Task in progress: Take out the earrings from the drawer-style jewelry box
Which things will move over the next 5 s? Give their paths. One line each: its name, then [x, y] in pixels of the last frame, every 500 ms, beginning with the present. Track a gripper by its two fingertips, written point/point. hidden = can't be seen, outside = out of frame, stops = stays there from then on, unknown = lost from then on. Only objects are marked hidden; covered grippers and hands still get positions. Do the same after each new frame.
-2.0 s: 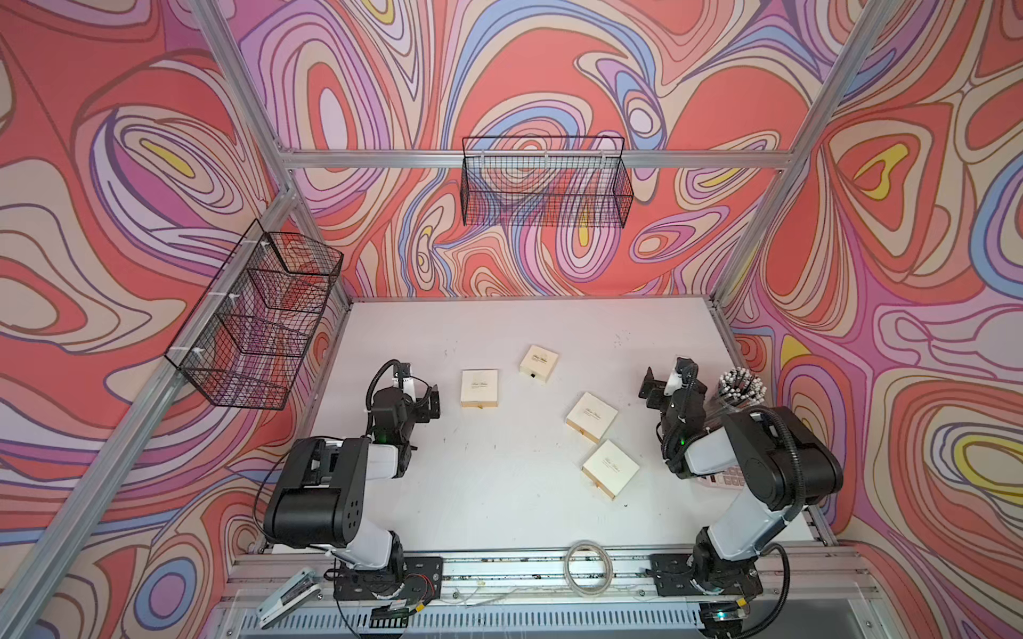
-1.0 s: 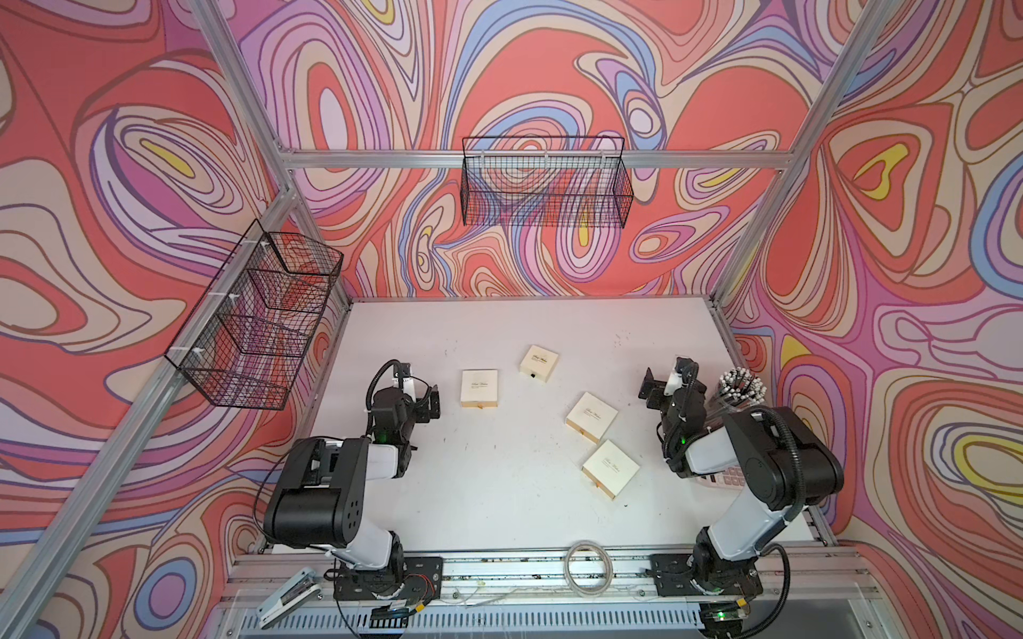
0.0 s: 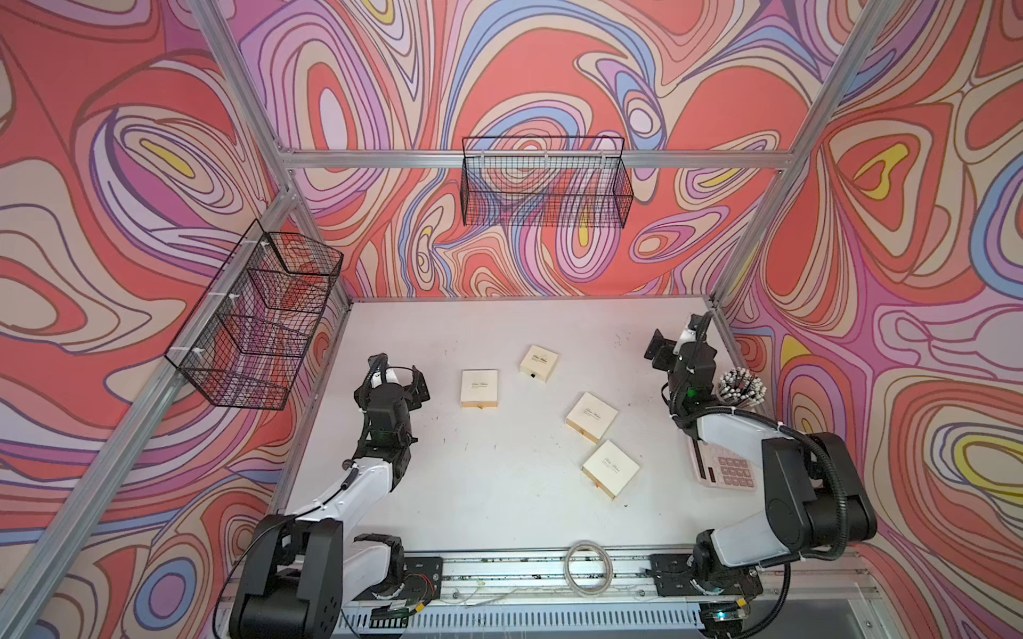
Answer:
cream drawer-style jewelry box: [480, 388] [480, 388] [480, 388] [480, 388] [499, 392] [537, 410] [545, 414] stops
left gripper: [374, 369]/[414, 367] [386, 365]/[418, 366] [432, 350]/[453, 361] [463, 347]/[480, 363] [494, 352]/[509, 371] [536, 367]/[551, 386] [509, 391]/[530, 406] [507, 418]/[528, 432] [524, 421]/[537, 430] [531, 422]/[540, 429] [532, 428]/[540, 433]
right gripper: [655, 331]/[678, 335] [649, 333]/[658, 313] [635, 365]/[637, 340] [620, 396]/[613, 371] [617, 406]/[607, 381] [616, 414]/[605, 388] [592, 405]/[580, 381] [561, 402]/[545, 383] [556, 405]/[540, 387] [556, 409]/[540, 392] [551, 419]/[533, 399]

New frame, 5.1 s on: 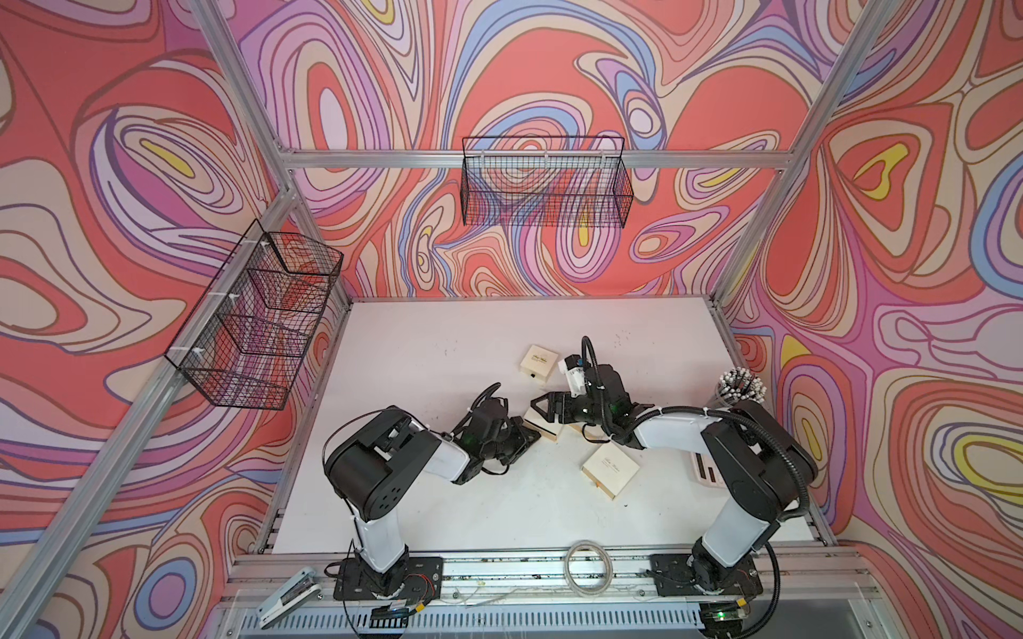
left gripper: [532, 430]/[540, 435] [528, 440]/[535, 444] [521, 452]/[527, 457] [519, 436]/[527, 445] [524, 431]/[534, 441] [534, 441]/[545, 446] [532, 439]/[542, 444] [530, 439]/[539, 443] [529, 438]/[535, 441] [526, 429]/[530, 432] [521, 418]/[526, 420]
right gripper: [550, 422]/[531, 401] [548, 419]/[529, 398] [547, 415]/[527, 396] [548, 416]/[529, 397] [566, 409]/[550, 386] [595, 395]/[583, 367] [610, 391]/[605, 360] [610, 392]/[605, 360] [608, 393]/[603, 362] stops

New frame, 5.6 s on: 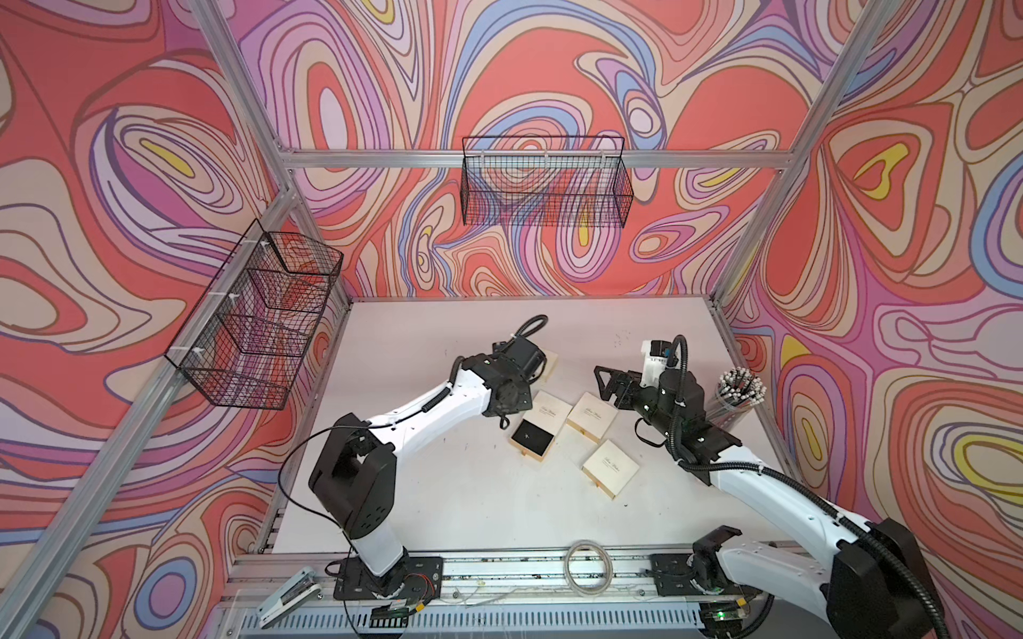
left gripper: [516, 404]/[521, 406] [492, 391]/[497, 392] [468, 378]/[473, 378] [449, 367]/[453, 367] [448, 367]/[452, 367] [445, 369]/[453, 369] [446, 369]/[458, 368] [475, 382]/[487, 379] [520, 428]/[530, 423] [526, 440]/[534, 433] [526, 439]/[533, 434]
right gripper: [604, 399]/[595, 367] [590, 407]/[578, 377] [576, 414]/[561, 386] [564, 420]/[548, 393] [564, 420]/[547, 393] [564, 421]/[547, 393] [564, 421]/[547, 393] [566, 418]/[550, 390] [570, 416]/[557, 390] [566, 422]/[554, 400] [562, 423]/[549, 403]

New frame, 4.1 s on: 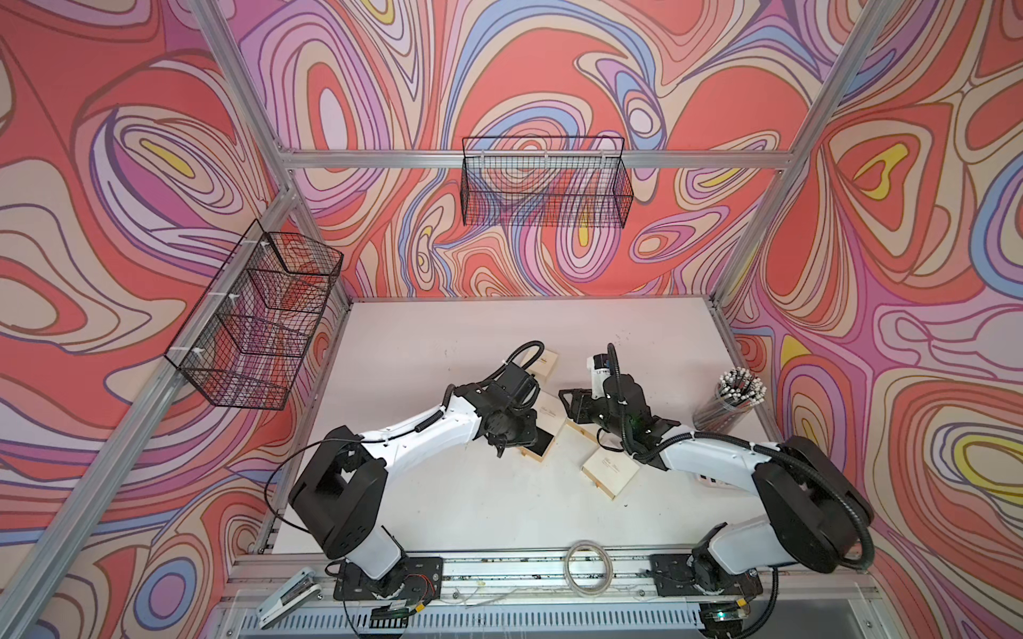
left gripper: [526, 441]/[535, 435] [526, 439]/[534, 433] [526, 439]/[532, 434] [529, 438]/[535, 433] [533, 436]/[538, 432] [535, 435]/[539, 431] [533, 435]/[536, 431] [531, 435]/[534, 431] [528, 435]/[531, 431] [530, 432]/[533, 429] [532, 417]/[535, 413]

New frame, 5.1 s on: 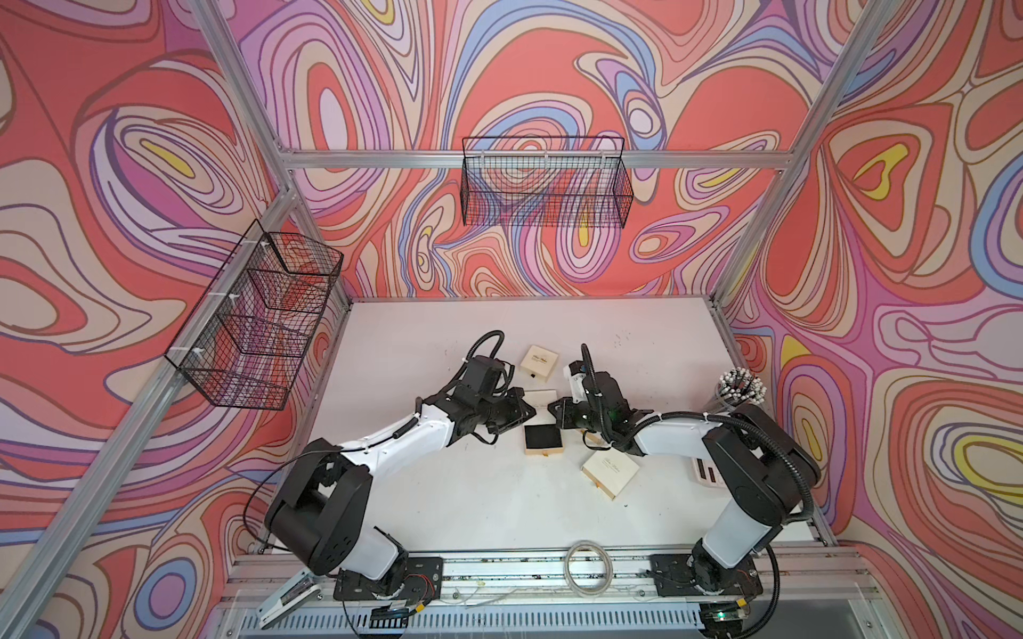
left gripper: [532, 415]/[535, 411] [476, 371]/[481, 366] [475, 361]/[478, 357] [473, 362]/[477, 357] [469, 364]/[474, 360] [466, 365]/[470, 361] [464, 366]/[468, 361] [462, 367]/[472, 358] [459, 375]/[468, 366] [469, 397]/[478, 387] [518, 455]/[523, 450]
right gripper: [561, 423]/[547, 404] [563, 420]/[548, 398] [564, 421]/[546, 395] [564, 422]/[545, 395] [562, 422]/[543, 397] [556, 424]/[538, 400] [553, 425]/[534, 403] [553, 425]/[534, 403] [553, 425]/[534, 403] [552, 420]/[536, 397] [548, 403]/[545, 383]

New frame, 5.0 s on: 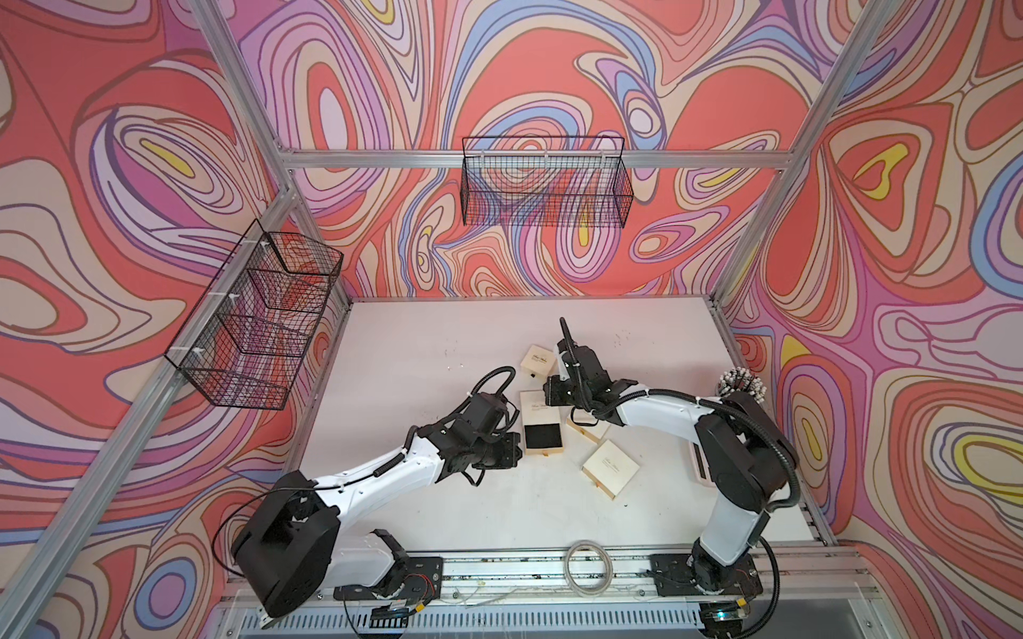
left gripper: [518, 455]/[523, 450] [537, 468]/[542, 463] [535, 466]/[539, 460] [535, 463]/[540, 457] [540, 457]/[545, 450] [545, 450]/[548, 444] [541, 455]/[545, 445] [555, 447]/[563, 415] [564, 438]/[573, 409] stops
right gripper: [548, 403]/[545, 383] [540, 395]/[539, 375] [539, 396]/[537, 377] [540, 396]/[539, 377] [545, 403]/[542, 383] [550, 406]/[547, 388] [549, 395]/[546, 375] [582, 364]/[575, 342] [607, 400]/[595, 374] [616, 418]/[602, 389] [616, 421]/[601, 393]

